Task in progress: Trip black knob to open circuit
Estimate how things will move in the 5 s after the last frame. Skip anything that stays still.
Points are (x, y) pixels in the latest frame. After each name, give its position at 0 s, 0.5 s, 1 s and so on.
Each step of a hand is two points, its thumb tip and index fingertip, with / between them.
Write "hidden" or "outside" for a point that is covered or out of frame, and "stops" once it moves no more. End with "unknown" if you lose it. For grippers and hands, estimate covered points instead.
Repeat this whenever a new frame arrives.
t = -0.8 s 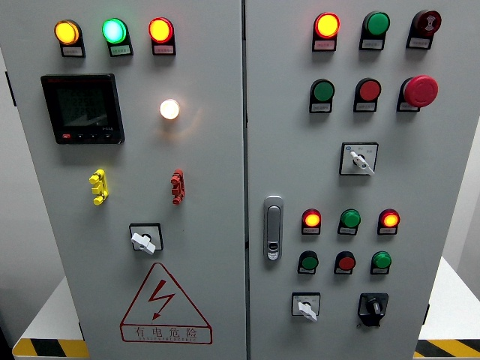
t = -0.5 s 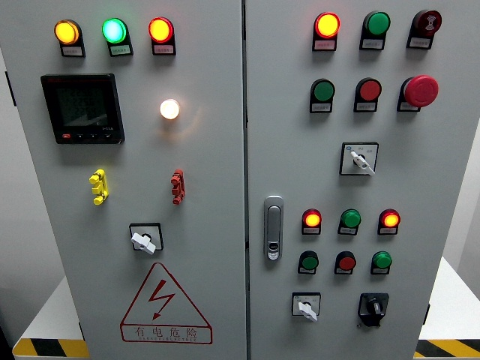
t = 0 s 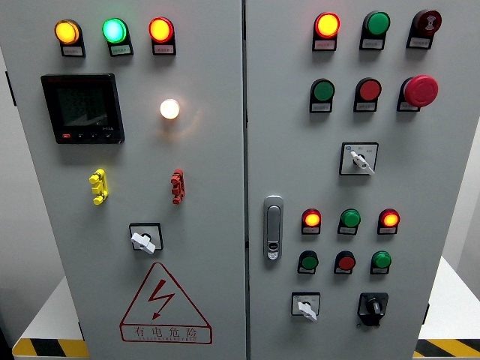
right robot hand: outside outside outside outside outside (402, 358)/(401, 334) (398, 355)/(397, 326) (392, 351)/(390, 321) (385, 351)/(383, 321) (378, 351)/(377, 322) (372, 352)/(372, 323)

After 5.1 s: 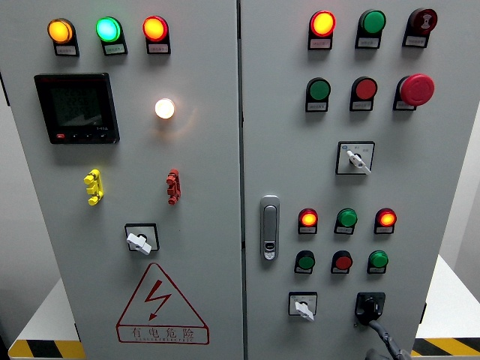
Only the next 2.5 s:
right robot hand: (371, 352)/(371, 322) (368, 353)/(366, 323) (373, 351)/(372, 323) (381, 352)/(378, 325) (388, 357)/(384, 331) (395, 358)/(392, 345)

